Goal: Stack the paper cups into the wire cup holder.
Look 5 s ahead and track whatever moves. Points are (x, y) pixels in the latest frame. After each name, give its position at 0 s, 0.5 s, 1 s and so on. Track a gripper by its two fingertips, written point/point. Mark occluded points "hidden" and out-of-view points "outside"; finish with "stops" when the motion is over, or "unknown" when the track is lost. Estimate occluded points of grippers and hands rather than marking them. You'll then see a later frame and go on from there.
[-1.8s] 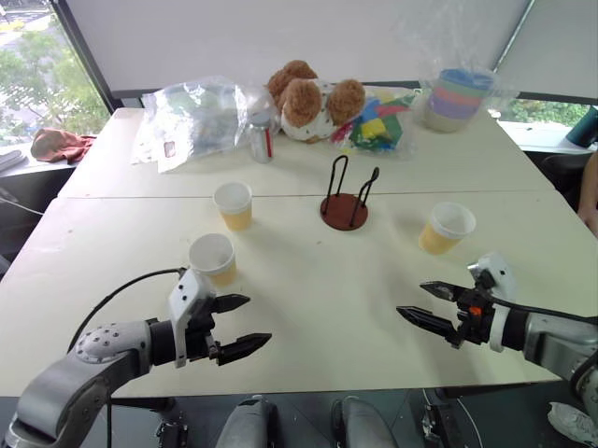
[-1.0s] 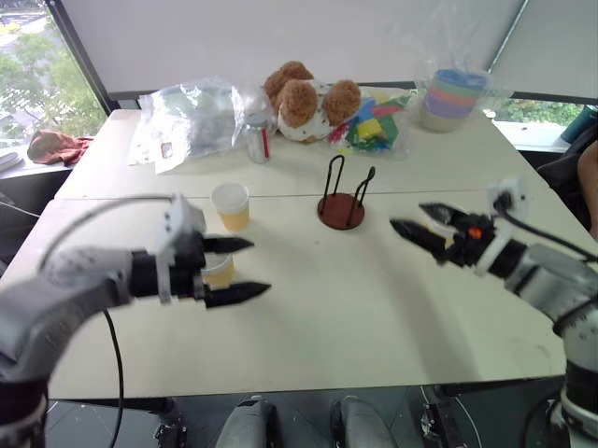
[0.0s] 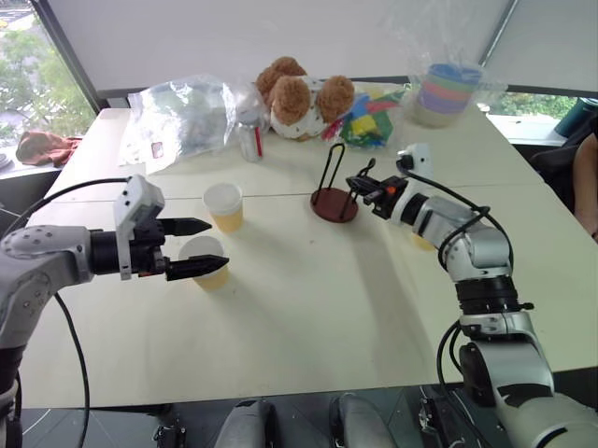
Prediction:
wire cup holder with brown base: (338, 189) (331, 231) (332, 250) stops
yellow paper cup: (436, 226) (435, 225) (436, 226) (438, 226) (439, 227) (439, 220) (402, 138) (362, 186) (338, 229) (333, 245) (333, 245)
left gripper: (212, 226)/(229, 259) (220, 224)/(237, 258) (228, 224)/(243, 258) (250, 226)/(255, 268) (259, 233)/(260, 278) (255, 239)/(257, 284) (246, 238)/(248, 283) (247, 241)/(250, 285) (248, 241)/(252, 286) (222, 222)/(223, 269) (202, 232)/(199, 271)
right gripper: (350, 177)/(346, 179) (343, 218)/(339, 223) (347, 233)/(330, 255) (433, 213)/(407, 245) (460, 213)/(441, 240) (440, 220)/(432, 234) (418, 136)/(405, 156) (376, 184)/(367, 202) (349, 200)/(357, 230) (341, 195)/(349, 237) (352, 184)/(347, 225)

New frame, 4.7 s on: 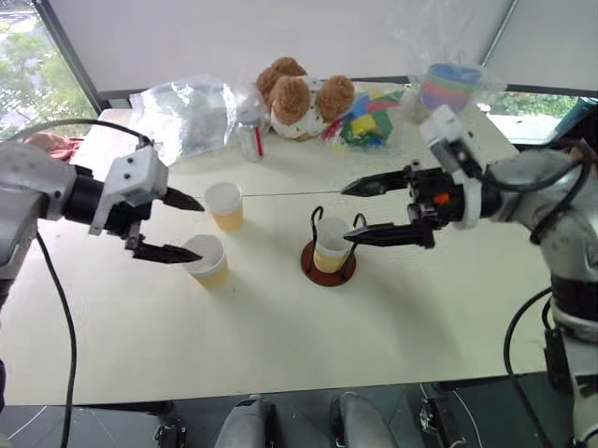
wire cup holder with brown base: (332, 252) (332, 252) (332, 252) (339, 252) (337, 251) (338, 251) (336, 251) (337, 251) (345, 252) stops
yellow paper cup: (333, 245) (333, 245) (335, 245) (342, 245) (340, 245) (339, 245) (337, 245) (338, 245) (348, 246) stops
yellow paper cup: (206, 262) (201, 263) (203, 266) (260, 149) (330, 172) (341, 202) (340, 232) (341, 239) (350, 240) stops
yellow paper cup: (224, 207) (224, 207) (226, 206) (234, 205) (232, 204) (232, 204) (230, 204) (232, 203) (240, 203) (236, 203) (250, 184)
left gripper: (205, 209)/(203, 258) (200, 247)/(197, 279) (197, 279)/(198, 286) (251, 162)/(255, 171) (320, 181)/(323, 191) (340, 193)/(334, 208) (358, 180)/(338, 208) (227, 170)/(226, 197) (238, 175)/(237, 202) (241, 199)/(235, 219) (254, 188)/(255, 195)
right gripper: (340, 192)/(342, 236) (359, 179)/(350, 217) (379, 165)/(360, 201) (416, 169)/(394, 202) (454, 169)/(421, 199) (467, 180)/(430, 207) (468, 186)/(430, 212) (365, 185)/(347, 234) (368, 189)/(348, 231) (385, 186)/(360, 225) (415, 180)/(388, 217)

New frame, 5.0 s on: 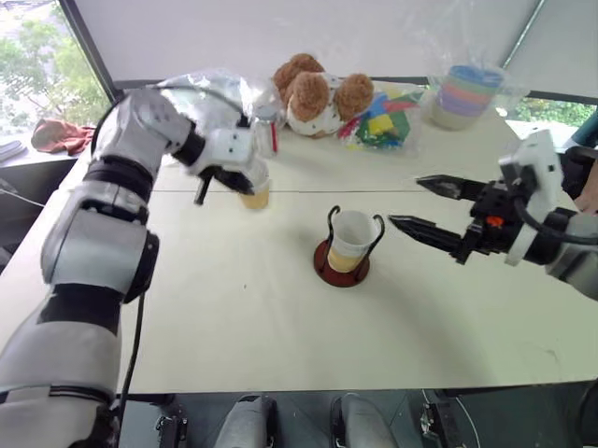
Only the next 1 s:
yellow paper cup: (250, 184) (377, 147) (356, 187)
left gripper: (254, 188)/(255, 195) (370, 148)/(369, 161) (351, 188)/(349, 199)
right gripper: (415, 180)/(388, 217) (500, 190)/(462, 221) (502, 200)/(461, 229)

